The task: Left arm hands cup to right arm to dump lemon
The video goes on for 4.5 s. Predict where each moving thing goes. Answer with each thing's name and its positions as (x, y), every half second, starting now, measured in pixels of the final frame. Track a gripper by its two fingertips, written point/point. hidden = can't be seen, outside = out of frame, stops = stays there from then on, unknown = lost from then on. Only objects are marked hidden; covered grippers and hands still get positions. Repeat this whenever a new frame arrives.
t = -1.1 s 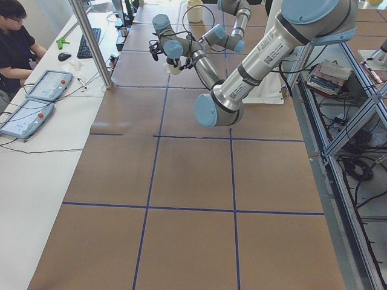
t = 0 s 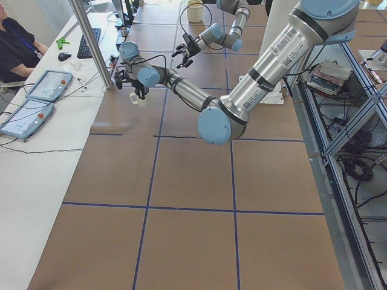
white mug with handle: (141, 99) (154, 120) (167, 141) (180, 162) (184, 164) (184, 164) (184, 164) (184, 164) (184, 164) hidden
robot's left gripper: (144, 103)/(144, 103) (150, 121)/(150, 121) (166, 147)/(166, 147) (179, 165)/(179, 164) (184, 169)/(184, 167) (178, 173)/(181, 161) (165, 186)/(172, 168) (167, 194)/(174, 175) (174, 200)/(179, 180) (180, 204)/(185, 184)
robot's right gripper: (177, 72)/(173, 61) (169, 63)/(166, 53) (168, 40)/(166, 33) (175, 21)/(173, 16) (180, 16)/(177, 11) (183, 14)/(181, 9) (191, 9)/(188, 4) (196, 9)/(194, 5) stops

